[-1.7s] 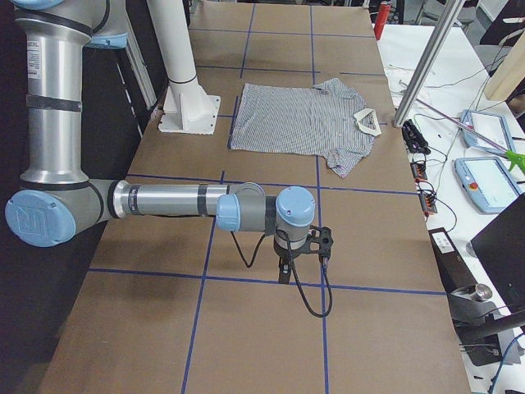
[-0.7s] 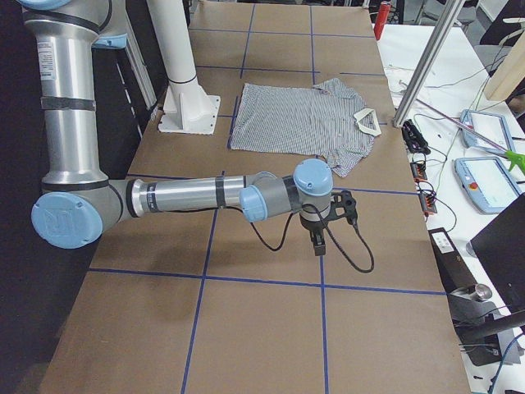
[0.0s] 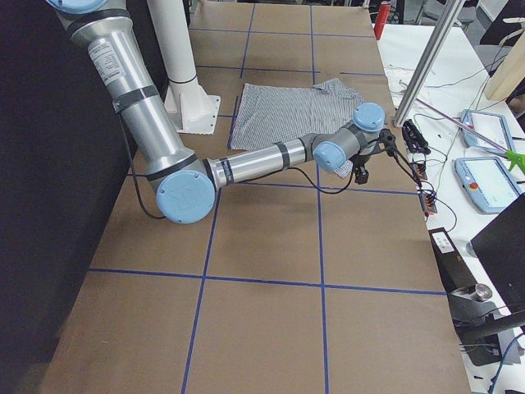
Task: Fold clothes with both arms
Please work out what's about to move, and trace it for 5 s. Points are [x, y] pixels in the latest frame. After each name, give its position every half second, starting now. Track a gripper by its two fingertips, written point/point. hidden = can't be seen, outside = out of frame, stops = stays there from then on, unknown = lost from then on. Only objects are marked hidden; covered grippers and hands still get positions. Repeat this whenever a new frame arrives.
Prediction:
robot's left gripper: outside/[321, 3] [326, 1]/[323, 7] [327, 1]/[323, 8] [327, 1]/[323, 8] [326, 1]/[323, 8] [326, 1]/[323, 8] [327, 1]/[323, 8] [327, 1]/[323, 8] [327, 1]/[323, 8] [328, 1]/[324, 7] [334, 10]/[333, 16]
robot's right gripper: [349, 162]/[357, 184] [344, 155]/[347, 173] [336, 161]/[339, 177] [338, 165]/[342, 181] [341, 168]/[345, 182] [344, 171]/[345, 176] [346, 166]/[346, 166] [341, 144]/[341, 145] [346, 124]/[346, 124] [348, 120]/[351, 127] [341, 110]/[346, 123]

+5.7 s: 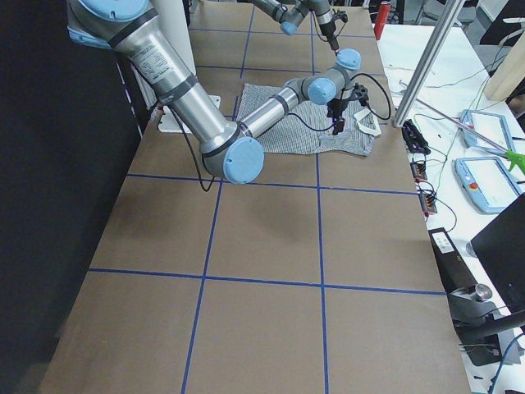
robot's left gripper: [333, 54]/[337, 60] [335, 75]/[340, 83] [336, 78]/[340, 86] [337, 79]/[340, 85] [339, 83]/[339, 83] [341, 82]/[341, 82] [343, 90]/[344, 91] [345, 100]/[346, 101] [341, 98]/[347, 102] [325, 75]/[329, 82] [314, 55]/[315, 63]
robot's right gripper: [329, 119]/[334, 135] [329, 123]/[333, 139] [330, 121]/[333, 138] [329, 121]/[333, 138] [330, 123]/[333, 139] [330, 123]/[333, 140] [329, 126]/[332, 143] [328, 127]/[332, 143] [326, 126]/[330, 142] [303, 122]/[303, 138] [267, 124]/[263, 139]

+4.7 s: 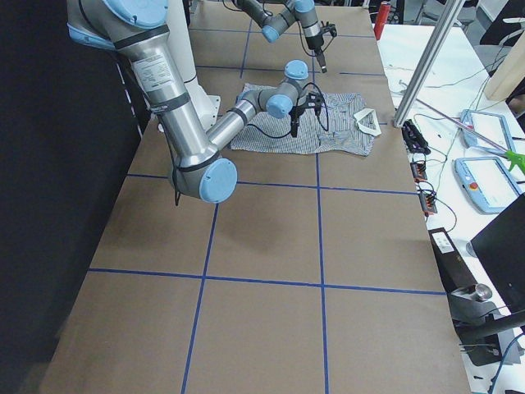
robot's left gripper: [319, 62]/[320, 70] [314, 54]/[314, 62] [313, 55]/[314, 62] [313, 55]/[314, 62] [314, 55]/[314, 62] [314, 55]/[314, 62] [314, 55]/[314, 61] [314, 55]/[315, 61] [313, 55]/[314, 62] [284, 64]/[289, 69] [255, 79]/[261, 86]
robot's right gripper: [289, 122]/[286, 137] [256, 126]/[252, 141] [246, 136]/[242, 150] [241, 137]/[236, 151] [239, 139]/[235, 151] [236, 141]/[233, 152] [235, 144]/[232, 152] [234, 146]/[233, 150] [236, 143]/[236, 144] [240, 139]/[240, 140] [241, 134]/[241, 134]

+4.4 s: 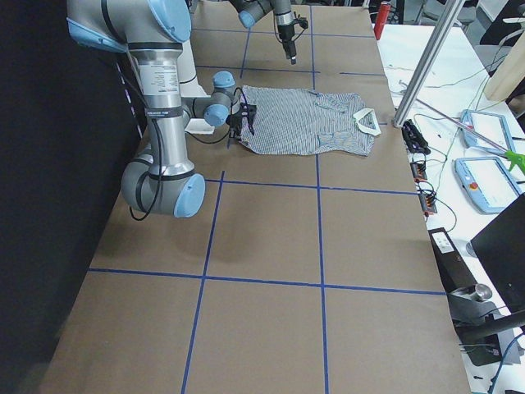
striped polo shirt: [304, 121] [304, 121] [304, 121] [304, 121] [304, 121] [304, 121] [305, 121] [304, 120] [295, 118] stops
robot's left gripper: [290, 61]/[294, 66] [257, 78]/[264, 84] [244, 83]/[250, 91] [243, 84]/[249, 92] [243, 85]/[249, 93] [244, 86]/[249, 93] [246, 89]/[248, 92] [246, 88]/[246, 88] [239, 77]/[239, 78] [224, 72]/[224, 72] [237, 68]/[237, 68]
robot's right gripper: [240, 140]/[240, 140] [241, 134]/[241, 134] [241, 133]/[241, 133] [241, 132]/[241, 133] [241, 133]/[241, 133] [241, 133]/[241, 133] [242, 133]/[241, 133] [242, 133]/[242, 133] [233, 129]/[233, 129] [217, 123]/[217, 124] [241, 121]/[241, 121]

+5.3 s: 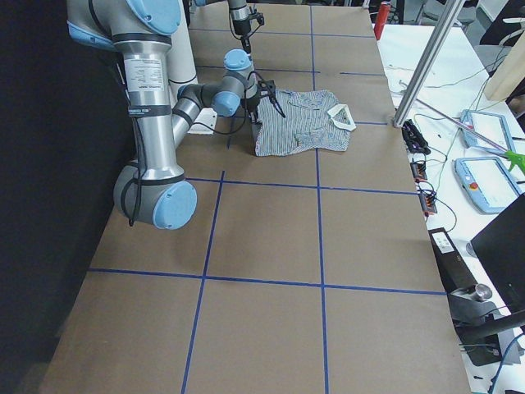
striped polo shirt: [299, 121] [306, 121] [312, 120] [314, 119] stops
robot's left gripper: [257, 61]/[257, 61] [293, 63]/[293, 63] [318, 70]/[319, 70] [328, 76]/[329, 76] [331, 80]/[331, 80] [331, 80]/[331, 80] [331, 80]/[331, 80] [329, 77]/[334, 81] [326, 76]/[333, 81] stops
robot's right gripper: [268, 123]/[268, 124] [310, 129]/[310, 129] [335, 140]/[335, 140] [339, 139]/[340, 140] [343, 138]/[343, 139] [345, 139]/[346, 139] [345, 136]/[345, 136] [342, 135]/[344, 141] [324, 134]/[329, 150] [299, 138]/[301, 155] [293, 140]/[295, 155]

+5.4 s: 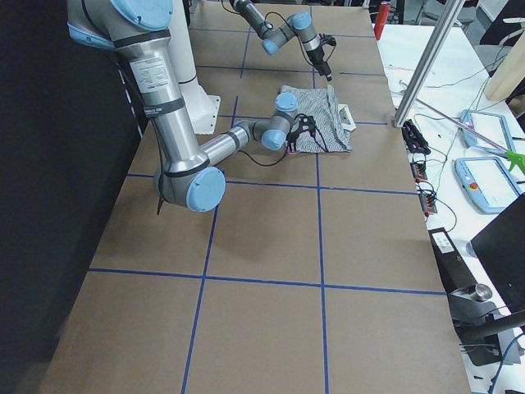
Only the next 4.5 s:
striped polo shirt: [317, 119] [310, 124] [283, 135] [274, 138] [265, 141] [257, 144] [257, 144] [258, 142] [259, 141] [264, 134]
robot's left gripper: [322, 78]/[329, 83] [321, 78]/[328, 84] [321, 78]/[328, 83] [321, 78]/[327, 82] [298, 80]/[304, 85] [260, 94]/[267, 102] [261, 100]/[267, 108] [266, 101]/[271, 106] [269, 103]/[269, 104] [285, 96]/[286, 96]
robot's right gripper: [293, 149]/[293, 152] [285, 153]/[285, 153] [241, 153]/[241, 153] [206, 144]/[206, 146] [230, 123]/[229, 139] [255, 118]/[253, 137] [260, 117]/[258, 136] stops

